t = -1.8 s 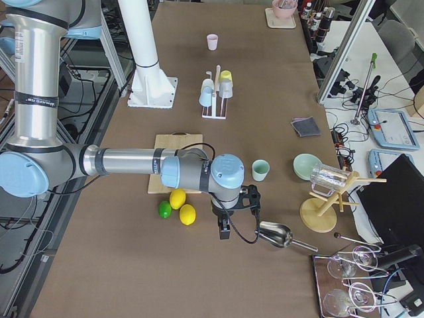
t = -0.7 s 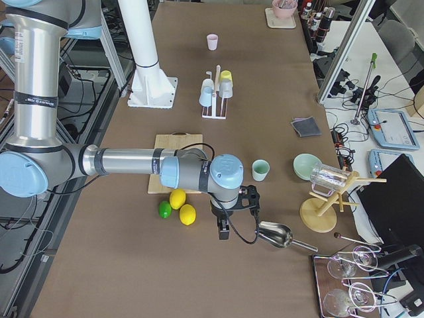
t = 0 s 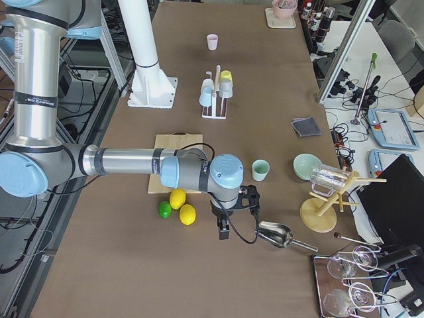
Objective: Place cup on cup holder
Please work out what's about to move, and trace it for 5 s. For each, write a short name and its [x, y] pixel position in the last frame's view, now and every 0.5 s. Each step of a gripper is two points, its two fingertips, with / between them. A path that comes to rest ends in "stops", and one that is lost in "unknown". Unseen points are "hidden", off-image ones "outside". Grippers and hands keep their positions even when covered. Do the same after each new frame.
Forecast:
robot's left gripper: outside outside/[243, 1] [251, 4]/[247, 11] [250, 12]/[243, 21] [238, 23]/[230, 31] [227, 33]/[217, 38] [219, 38]/[207, 41] [221, 38]/[209, 40] [220, 40]/[208, 42] stops
robot's right gripper: [220, 209]/[223, 234] [221, 209]/[224, 233] [223, 208]/[226, 232] [227, 203]/[232, 226] [233, 190]/[241, 210] [243, 167]/[254, 183] [248, 152]/[260, 166] [259, 150]/[271, 164] [264, 150]/[277, 162] [264, 155]/[279, 165] [262, 157]/[277, 167]

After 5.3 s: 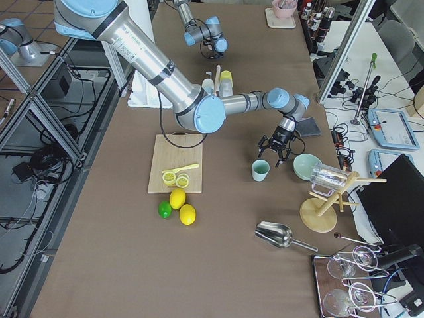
mint green cup: [260, 170] [260, 170] [260, 170] [260, 170] [260, 170] [260, 170] [260, 170] [260, 170] [261, 154] [262, 135] [261, 120]
pink cup: hidden hidden hidden hidden hidden hidden hidden [249, 15] [251, 17] [253, 20] [255, 21]
robot's left gripper: [218, 41]/[206, 42] [218, 41]/[206, 43] [218, 41]/[206, 42] [216, 38]/[207, 39] [219, 34]/[211, 36] [231, 20]/[223, 23] [242, 14]/[234, 19] [251, 12]/[242, 17] [253, 13]/[244, 18] [254, 20]/[246, 25] [259, 23]/[250, 29]
robot's right gripper: [259, 158]/[275, 167] [257, 159]/[273, 167] [254, 161]/[271, 170] [254, 163]/[270, 171] [252, 164]/[269, 172] [251, 166]/[268, 174] [251, 167]/[268, 175] [252, 168]/[265, 174] [255, 160]/[268, 165] [255, 137]/[268, 141] [256, 118]/[268, 124]

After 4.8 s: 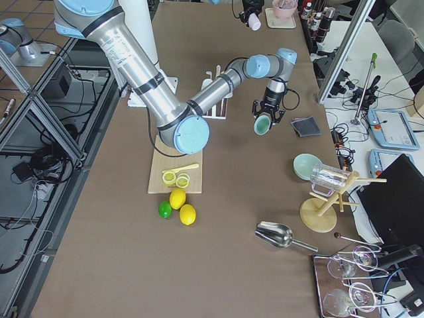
mint green cup: [262, 125] [259, 113] hidden hidden hidden hidden hidden hidden [247, 77] [241, 77] [233, 77]
pink cup: [254, 22] [257, 21] [246, 23] [233, 26] [224, 35] [217, 46] [210, 55] [208, 59] [206, 63] [206, 70] [207, 77]
robot's left gripper: [257, 23]/[248, 28] [261, 23]/[252, 29] [255, 27]/[245, 32] [243, 29]/[232, 33] [223, 39]/[212, 42] [221, 52]/[209, 54] [217, 61]/[206, 63] [214, 66]/[203, 68] [213, 68]/[202, 71] stops
robot's right gripper: [256, 124]/[269, 129] [254, 109]/[266, 114] [250, 94]/[262, 98] [246, 92]/[258, 97] [247, 101]/[258, 107] [252, 109]/[264, 112] [254, 93]/[267, 97] [249, 82]/[261, 86] [242, 79]/[254, 83] [234, 76]/[246, 80] [227, 76]/[238, 80]

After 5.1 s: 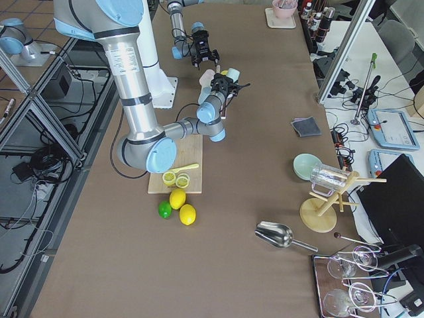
mint green cup: [232, 77] [229, 80] [227, 82] [225, 85] [223, 88] [223, 89] [223, 92] [223, 95] stops
robot's left gripper: [215, 67]/[200, 71] [216, 64]/[200, 68] [225, 52]/[209, 57] [243, 47]/[229, 54] [257, 46]/[246, 55] [258, 41]/[248, 51] [260, 32]/[252, 42] [257, 21]/[251, 30] [248, 2]/[246, 9] outside outside
robot's right gripper: [226, 76]/[237, 81] [223, 78]/[234, 83] [221, 81]/[232, 86] [220, 83]/[231, 87] [219, 84]/[230, 89] [216, 84]/[232, 91] [221, 90]/[238, 96] [228, 107]/[244, 115] [239, 132]/[252, 145] [240, 157]/[249, 174] [237, 186]/[241, 206]

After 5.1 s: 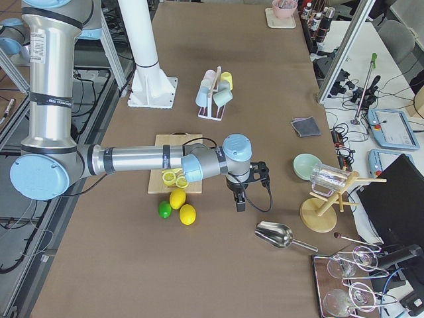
robot's right gripper: [236, 189]/[239, 209] [229, 205]/[230, 228] [227, 208]/[226, 232] [225, 208]/[224, 232] [224, 206]/[222, 230] [225, 205]/[223, 229] [225, 205]/[224, 229] [225, 205]/[223, 229] [225, 206]/[222, 230] stops

